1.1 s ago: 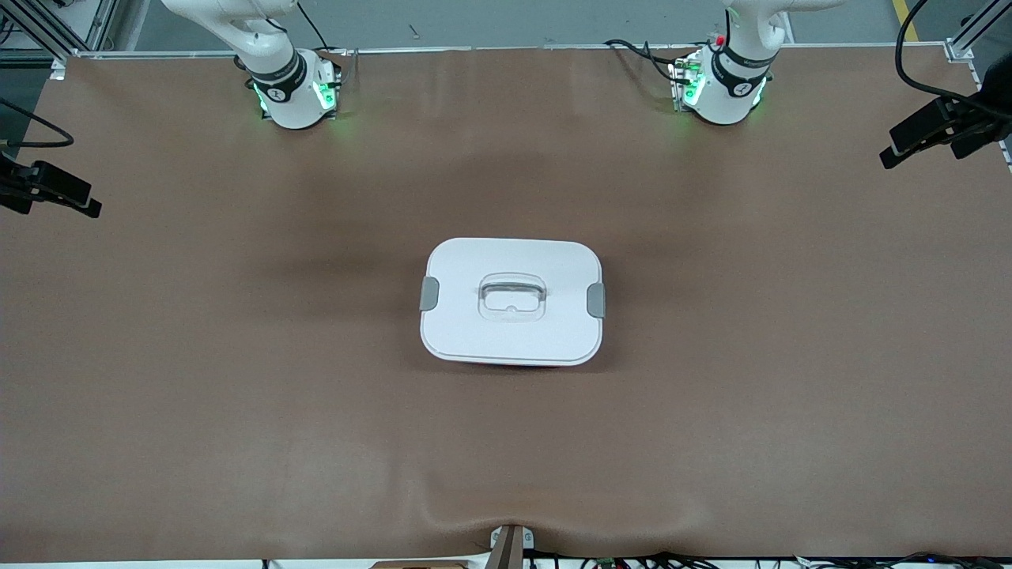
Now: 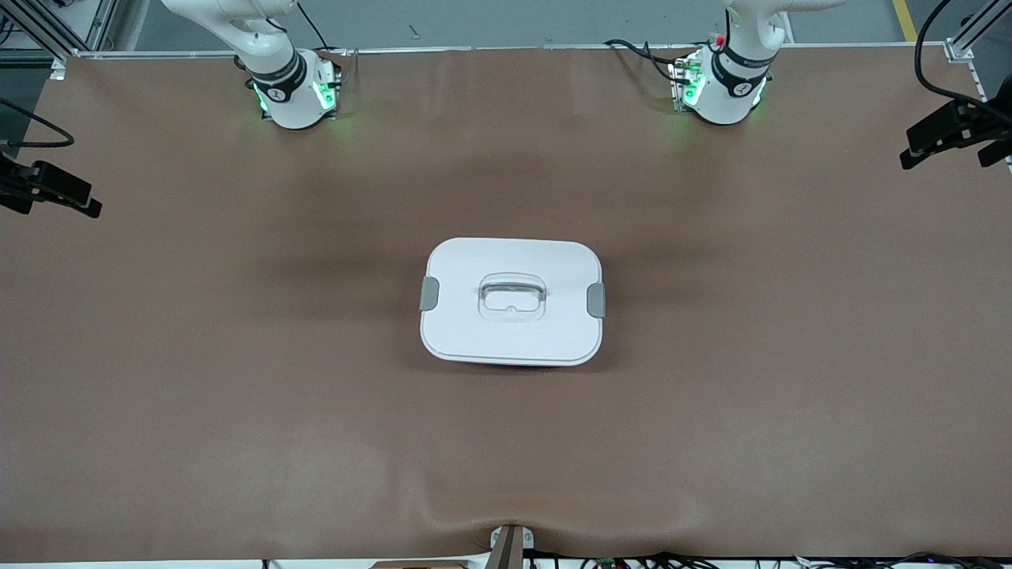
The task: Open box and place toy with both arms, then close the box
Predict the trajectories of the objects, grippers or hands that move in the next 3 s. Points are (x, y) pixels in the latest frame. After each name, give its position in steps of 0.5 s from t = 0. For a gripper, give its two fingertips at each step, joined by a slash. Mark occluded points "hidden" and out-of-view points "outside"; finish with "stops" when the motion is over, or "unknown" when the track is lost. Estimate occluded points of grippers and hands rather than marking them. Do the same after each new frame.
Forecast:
robot's left gripper: (905, 165)/(978, 162) (893, 185)/(963, 183) (893, 187)/(964, 184) (892, 189)/(961, 183) (888, 194)/(956, 186) (888, 200)/(955, 192) (879, 200)/(946, 192)

